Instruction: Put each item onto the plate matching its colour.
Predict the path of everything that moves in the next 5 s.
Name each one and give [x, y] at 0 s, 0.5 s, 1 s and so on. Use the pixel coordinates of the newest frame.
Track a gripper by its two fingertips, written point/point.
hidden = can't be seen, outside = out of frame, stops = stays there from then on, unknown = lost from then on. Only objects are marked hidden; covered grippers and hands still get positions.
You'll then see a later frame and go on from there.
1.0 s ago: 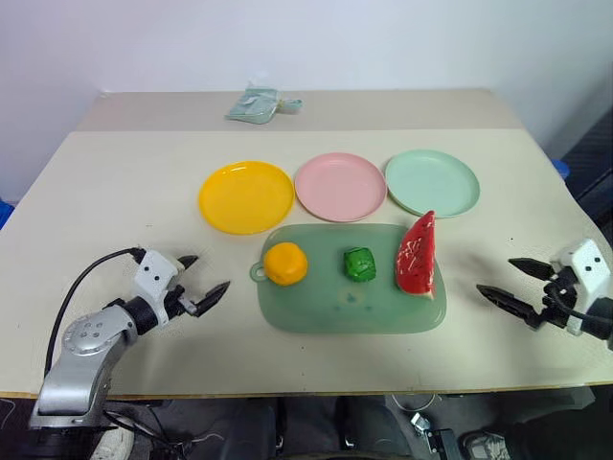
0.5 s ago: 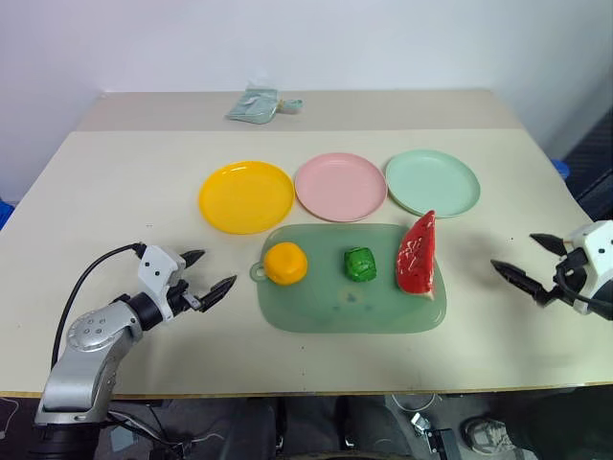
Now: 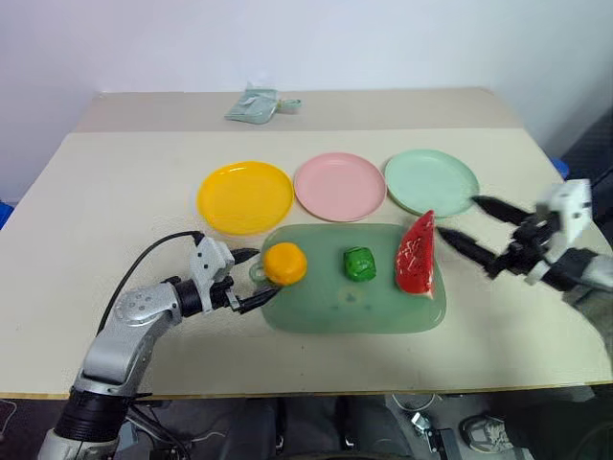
yellow-orange round fruit: [285, 264] [289, 263] [319, 249] [325, 246] [325, 246] [273, 197] [233, 189] stops
green pepper: [360, 264] [360, 264] [360, 264] [360, 264] [360, 264] [360, 264] [360, 264] [360, 264] [360, 264] [386, 180] [453, 167]
left gripper: [260, 251]/[283, 287] [275, 251]/[295, 285] [265, 217]/[289, 240] [285, 217]/[308, 249] [315, 226]/[329, 264] [260, 188]/[283, 208] [230, 179]/[260, 191] [257, 195]/[285, 223] [279, 223]/[300, 258] stops
right gripper: [470, 197]/[436, 227] [370, 240]/[343, 275] [370, 237]/[342, 273] [369, 238]/[340, 273] [367, 240]/[338, 275] [367, 240]/[338, 276] [369, 229]/[340, 265] [382, 236]/[356, 272] [376, 242]/[351, 275] [399, 167]/[371, 192] [452, 145]/[430, 159]

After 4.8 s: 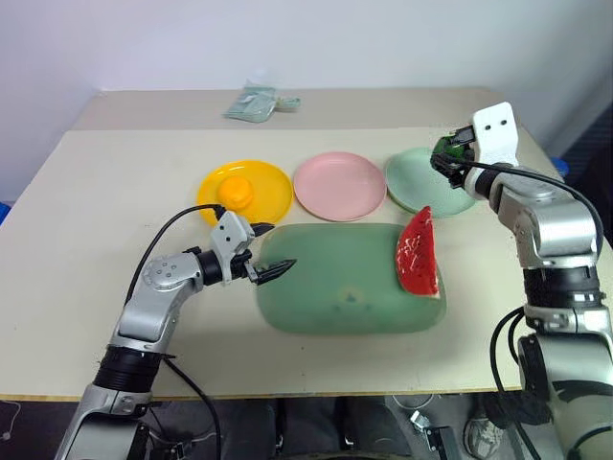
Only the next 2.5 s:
green pepper: [448, 152] [461, 190] [462, 189] [463, 188] hidden hidden
red watermelon slice: [418, 255] [420, 251] [409, 244] [376, 199] [350, 166] [352, 175]
left gripper: [275, 225]/[297, 260] [282, 231]/[305, 266] [283, 230]/[305, 265] [270, 229]/[294, 262] [245, 227]/[273, 256] [219, 221]/[252, 247]
right gripper: [449, 140]/[431, 159] [456, 152]/[428, 160] [430, 201]/[414, 214] [392, 191]/[382, 207] [381, 155]/[362, 177] [407, 169]/[382, 198]

